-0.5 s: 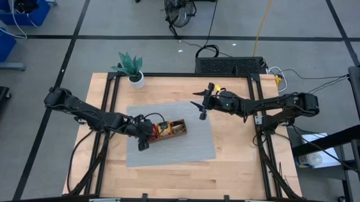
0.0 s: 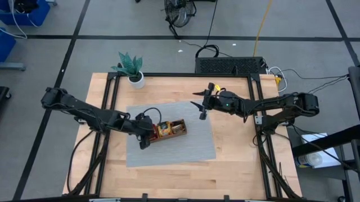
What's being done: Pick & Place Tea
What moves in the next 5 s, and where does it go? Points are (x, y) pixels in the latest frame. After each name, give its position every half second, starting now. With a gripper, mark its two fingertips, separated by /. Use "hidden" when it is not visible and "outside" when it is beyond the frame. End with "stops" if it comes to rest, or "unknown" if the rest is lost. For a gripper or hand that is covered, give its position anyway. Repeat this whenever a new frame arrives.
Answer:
robot's left gripper: (155, 132)/(156, 134) (143, 112)/(143, 115) (135, 106)/(135, 109) (132, 103)/(133, 105) stops
robot's right gripper: (190, 99)/(193, 92) (200, 89)/(203, 83) (217, 93)/(220, 88) (226, 93)/(230, 89) (231, 94)/(235, 90) (227, 105)/(229, 99) stops

